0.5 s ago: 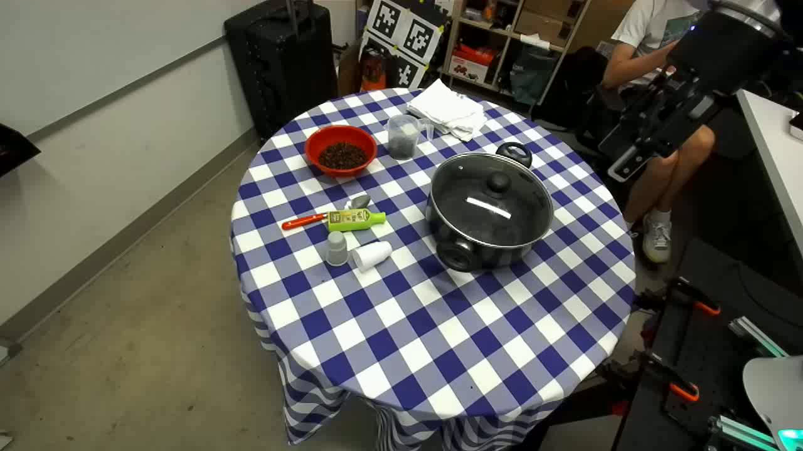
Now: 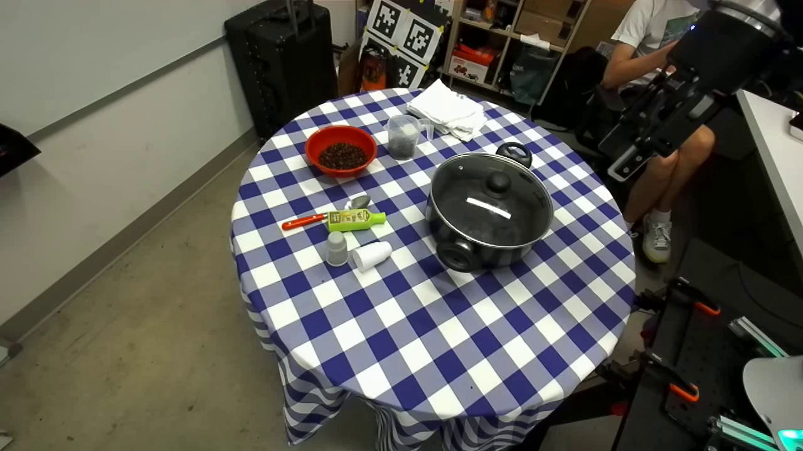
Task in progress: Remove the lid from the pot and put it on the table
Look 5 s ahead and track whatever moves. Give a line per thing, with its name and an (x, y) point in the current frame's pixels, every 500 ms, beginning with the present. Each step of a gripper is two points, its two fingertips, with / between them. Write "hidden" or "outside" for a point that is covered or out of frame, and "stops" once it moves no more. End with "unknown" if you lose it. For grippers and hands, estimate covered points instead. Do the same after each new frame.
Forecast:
glass pot lid with black knob: (492, 199) (492, 199) (492, 199) (492, 199) (492, 199) (492, 199) (492, 199) (491, 200) (491, 200) (497, 197) (530, 177)
gripper: (603, 151)/(612, 175) (603, 151)/(612, 175) (603, 151)/(612, 175) (602, 152)/(609, 178) (564, 156)/(562, 183) (509, 148)/(506, 180) (499, 156)/(495, 186) (505, 167)/(500, 196) (503, 177)/(499, 198) (503, 177)/(500, 192) (511, 162)/(507, 174)

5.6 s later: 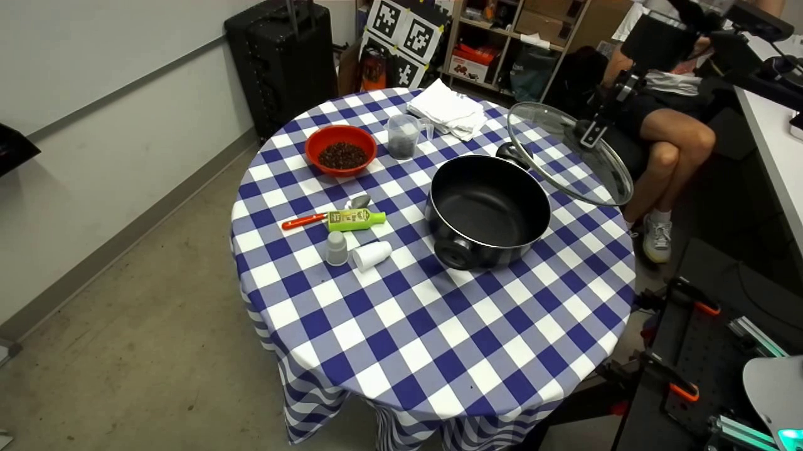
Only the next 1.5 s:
glass pot lid with black knob: (570, 154) (595, 181) (614, 203) (592, 198)
gripper: (590, 135)/(585, 144) (623, 178)/(614, 184) (637, 191)/(625, 195) (612, 184)/(600, 187)

